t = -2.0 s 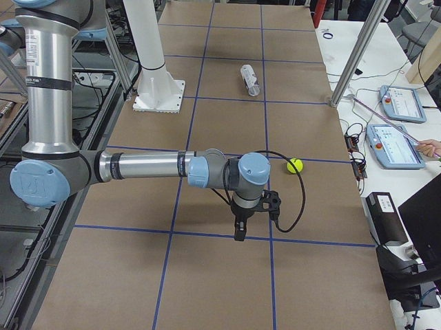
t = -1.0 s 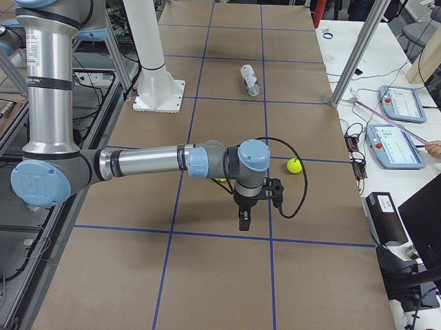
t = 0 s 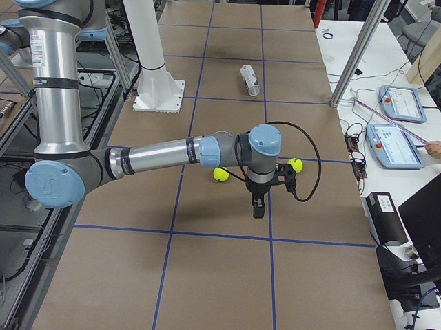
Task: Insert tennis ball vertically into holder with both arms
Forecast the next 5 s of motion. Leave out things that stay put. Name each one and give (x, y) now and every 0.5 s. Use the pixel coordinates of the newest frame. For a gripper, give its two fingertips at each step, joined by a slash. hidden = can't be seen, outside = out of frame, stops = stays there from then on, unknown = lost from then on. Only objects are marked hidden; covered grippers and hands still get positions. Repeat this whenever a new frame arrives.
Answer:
robot's left gripper: outside outside (279, 11)/(270, 17) (280, 34)/(268, 38) (266, 60)/(252, 62) (260, 69)/(246, 71) (262, 78)/(247, 80) (260, 83)/(246, 86) (260, 86)/(246, 89) (258, 89)/(243, 91) (258, 91)/(244, 93)
robot's right gripper: (254, 193)/(257, 216) (259, 189)/(263, 211) (261, 186)/(265, 208) (262, 185)/(266, 207) stops

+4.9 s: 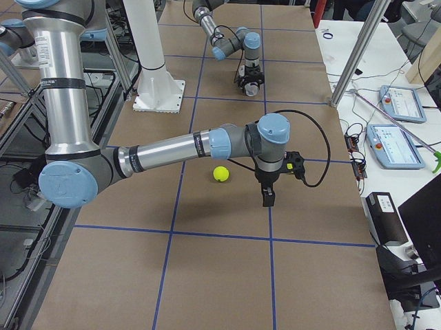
clear tennis ball can: (248, 80) (249, 80) (250, 79) (251, 78) (256, 74) (260, 70) (257, 73) (254, 75) (251, 77) (248, 81) (246, 83)
robot's left gripper: (258, 90)/(243, 92) (258, 92)/(244, 95) (258, 93)/(246, 95) (261, 89)/(249, 92) (270, 80)/(257, 83) (274, 71)/(260, 75) (278, 65)/(264, 69) (274, 62)/(260, 65) (262, 65)/(248, 68) (258, 69)/(245, 72) (255, 73)/(242, 76)
robot's right gripper: (262, 183)/(266, 205) (262, 183)/(266, 205) (262, 183)/(266, 205) (262, 182)/(266, 204) (262, 182)/(266, 204) (262, 182)/(266, 204) (262, 182)/(267, 203) (262, 181)/(267, 202) (263, 180)/(268, 201) (264, 176)/(269, 198) (265, 174)/(270, 196)

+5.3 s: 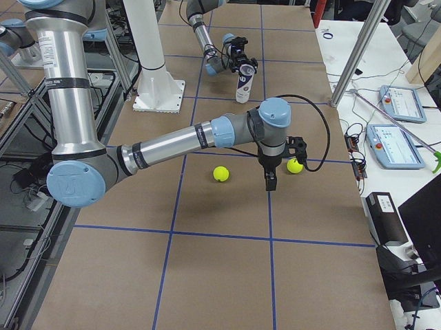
yellow tennis ball: (220, 174) (220, 174) (220, 174) (220, 174) (220, 174) (221, 174) (221, 175) (221, 174) (225, 163) (233, 143) (236, 120)
robot's right gripper: (266, 168)/(269, 189) (257, 147)/(257, 166) (239, 136)/(237, 153) (225, 149)/(224, 166) (222, 160)/(221, 176) (220, 166)/(219, 182) (220, 168)/(219, 184) (220, 170)/(220, 183) (222, 163)/(222, 174) (231, 141)/(231, 152) (240, 103)/(239, 113)

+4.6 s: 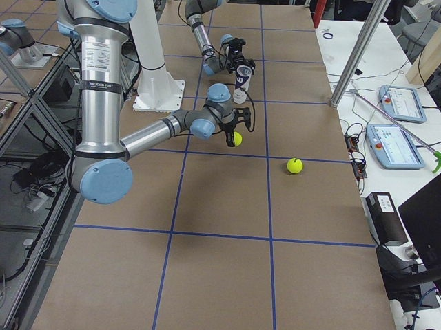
yellow tennis ball: (234, 139) (236, 115) (239, 92) (240, 71) (240, 64) (244, 60) (246, 59) (245, 62) (243, 76) (240, 98) (240, 98)
robot's right gripper: (233, 135)/(233, 146) (240, 98)/(240, 108) (241, 81)/(239, 91) (239, 68)/(237, 78) (238, 61)/(236, 71) (243, 56)/(240, 65) (245, 57)/(243, 65) (244, 59)/(242, 67) (245, 57)/(241, 68) (244, 55)/(241, 66) (248, 61)/(246, 72)

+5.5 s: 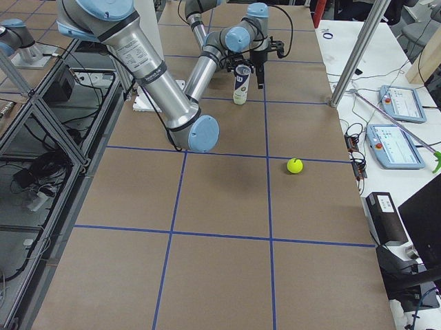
yellow tennis ball: (295, 166) (295, 166) (295, 166) (295, 166) (295, 166) (296, 163) (296, 153) (288, 124) (273, 98) (260, 95) (248, 91)
robot's right gripper: (258, 77)/(260, 89) (280, 102)/(286, 115) (304, 142)/(310, 156) (302, 154)/(308, 169) (295, 158)/(301, 172) (293, 162)/(298, 175) (295, 151)/(299, 161) (290, 121)/(291, 131) (271, 87)/(270, 97) (256, 60)/(254, 69) (244, 56)/(242, 66)

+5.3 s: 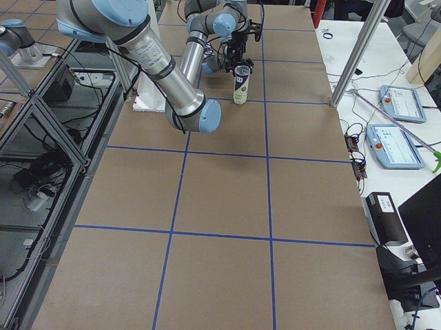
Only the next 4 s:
robot's left gripper: (251, 73)/(235, 76) (251, 73)/(235, 76) (250, 71)/(235, 74) (250, 65)/(234, 68) (256, 56)/(240, 59) (275, 37)/(261, 43) (288, 20)/(278, 28) (295, 0)/(286, 7) outside/(281, 5)
robot's right gripper: (243, 55)/(240, 66) (243, 54)/(240, 66) (252, 65)/(251, 77) (268, 86)/(270, 99) (283, 112)/(288, 126) (294, 153)/(301, 169) (293, 184)/(303, 203) (291, 190)/(300, 210) (290, 191)/(300, 211)

